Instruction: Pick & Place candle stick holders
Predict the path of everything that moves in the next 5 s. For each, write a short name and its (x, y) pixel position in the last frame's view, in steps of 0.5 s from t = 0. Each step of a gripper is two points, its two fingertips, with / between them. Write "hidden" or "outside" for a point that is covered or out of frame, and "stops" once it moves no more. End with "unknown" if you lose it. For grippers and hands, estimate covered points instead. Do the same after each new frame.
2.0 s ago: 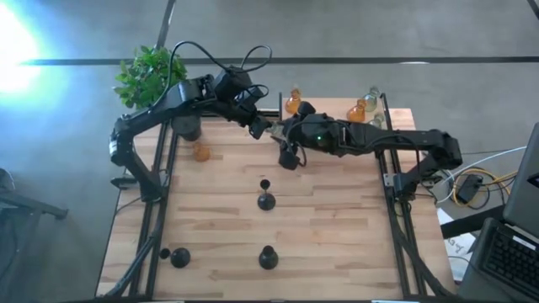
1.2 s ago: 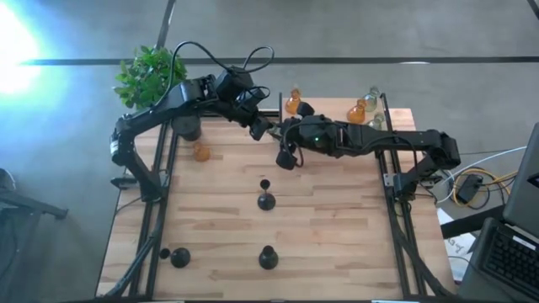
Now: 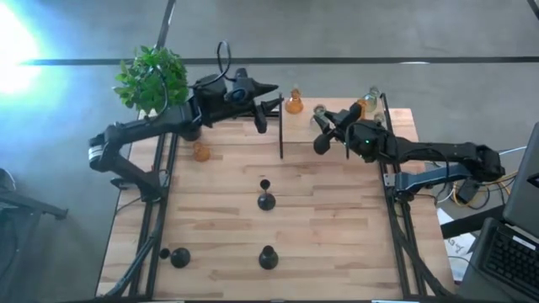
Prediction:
robot's left gripper: (276, 86)/(282, 97) (267, 87)/(273, 98) (267, 87)/(273, 98) (266, 87)/(273, 98) (266, 87)/(273, 98) (266, 87)/(273, 98) (266, 87)/(273, 98) (266, 87)/(273, 98) (266, 91)/(273, 102) (257, 101)/(263, 111) (223, 125)/(229, 130)
robot's right gripper: (316, 115)/(320, 111) (315, 108)/(319, 105) (308, 109)/(312, 106) (307, 109)/(310, 106) (308, 108)/(311, 105) (307, 108)/(311, 106) (307, 108)/(312, 105) (306, 110)/(312, 104) (306, 109)/(316, 101) (319, 117)/(327, 110) (323, 130)/(328, 122)

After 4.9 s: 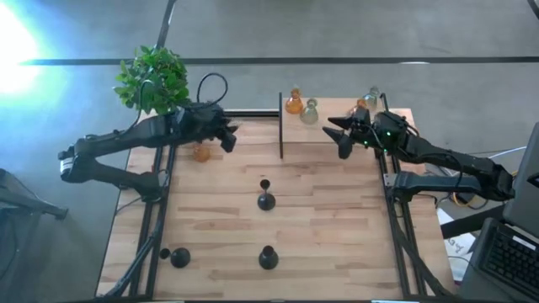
robot's left gripper: (230, 121)/(237, 127) (207, 150)/(213, 152) (200, 156)/(206, 158) (198, 146)/(203, 148) (197, 144)/(203, 147) (195, 147)/(200, 149) (197, 145)/(202, 148) (198, 135)/(204, 138) (195, 139)/(200, 143) (196, 142)/(200, 145) (195, 147)/(199, 150)

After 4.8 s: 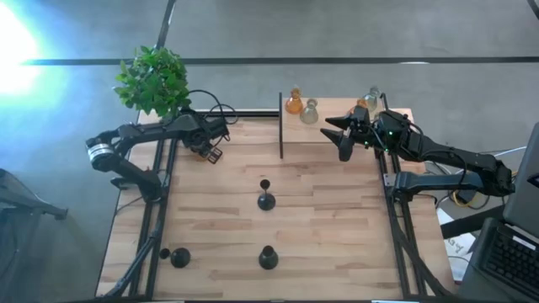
amber glass candle holder: (201, 149) (216, 142) (231, 135) (249, 138) (273, 151) (289, 156) (292, 160) (294, 159) (299, 145) (300, 136) (301, 133)
robot's left gripper: (197, 146)/(201, 149) (201, 147)/(203, 148) (217, 136)/(218, 138) (241, 136)/(241, 138) (266, 146)/(265, 147) (283, 151)/(281, 153) (284, 154)/(282, 156) (285, 155)/(283, 156) (287, 151)/(284, 155) (279, 121)/(279, 133) (274, 102)/(278, 113)
robot's right gripper: (321, 129)/(325, 120) (321, 129)/(325, 120) (321, 129)/(325, 121) (320, 139)/(321, 130) (312, 145)/(311, 136) (299, 151)/(298, 141) (292, 161)/(290, 151) (285, 163)/(283, 154) (287, 157)/(287, 152) (294, 129)/(297, 123) (295, 130)/(299, 125)

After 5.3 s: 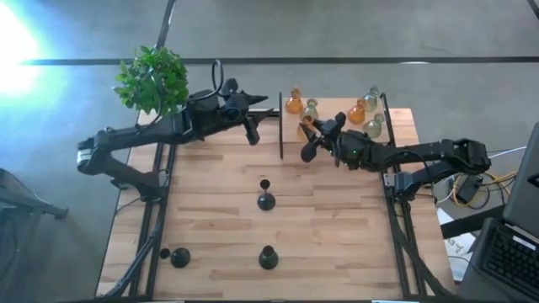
amber glass candle holder: (307, 129) (305, 130) (301, 128) (298, 127) stops
robot's right gripper: (301, 124)/(305, 120) (300, 124)/(305, 120) (296, 122)/(300, 118) (292, 120)/(297, 116) (291, 121)/(296, 117) (292, 120)/(297, 116) (290, 122)/(296, 117) (289, 122)/(298, 116) (295, 123)/(304, 116) (302, 118)/(309, 109) (326, 124)/(329, 111)

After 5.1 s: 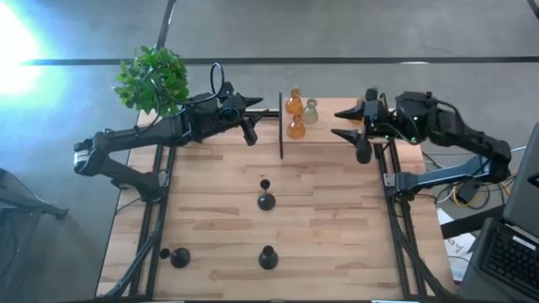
black metal candlestick holder: (268, 257) (268, 257) (268, 257) (268, 257) (268, 257) (268, 257) (268, 257) (268, 257) (269, 256) (275, 248) (291, 217)
robot's left gripper: (262, 100)/(268, 110) (255, 112)/(260, 121) (239, 148)/(242, 157) (241, 187)/(240, 196) (249, 188)/(248, 197) (254, 217)/(249, 226) (262, 238)/(254, 246) (272, 249)/(263, 257) (272, 257)/(266, 261) (274, 251)/(274, 252) (290, 216)/(289, 216)
robot's right gripper: (331, 130)/(334, 116) (349, 155)/(347, 145) (346, 179)/(346, 174) (345, 179)/(345, 176) (344, 175)/(345, 172) (345, 174)/(346, 171) (345, 171)/(345, 168) stops

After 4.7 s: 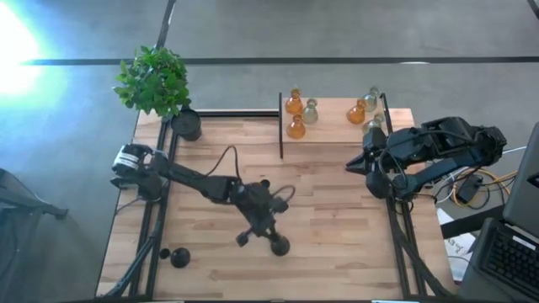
black metal candlestick holder: (278, 242) (299, 200) (313, 142) (312, 141) (312, 141) (311, 141) (320, 132) (341, 108) (343, 87) (337, 82) (334, 84)
robot's left gripper: (279, 242)/(279, 242) (301, 195)/(300, 196) (313, 137)/(313, 138) (312, 135)/(312, 136) (312, 135)/(312, 136) (312, 136)/(312, 137) (312, 133)/(312, 135) (308, 120)/(311, 131) (308, 111)/(311, 122) (303, 103)/(307, 114) (301, 100)/(305, 111)
robot's right gripper: (347, 170)/(347, 167) (347, 168)/(347, 165) (340, 158)/(341, 155) (322, 139)/(325, 131) (310, 135)/(315, 126) (307, 129)/(309, 124) (310, 122)/(310, 122) (352, 90)/(352, 90) (344, 71)/(344, 71) (343, 65)/(343, 65) (337, 70)/(337, 70)

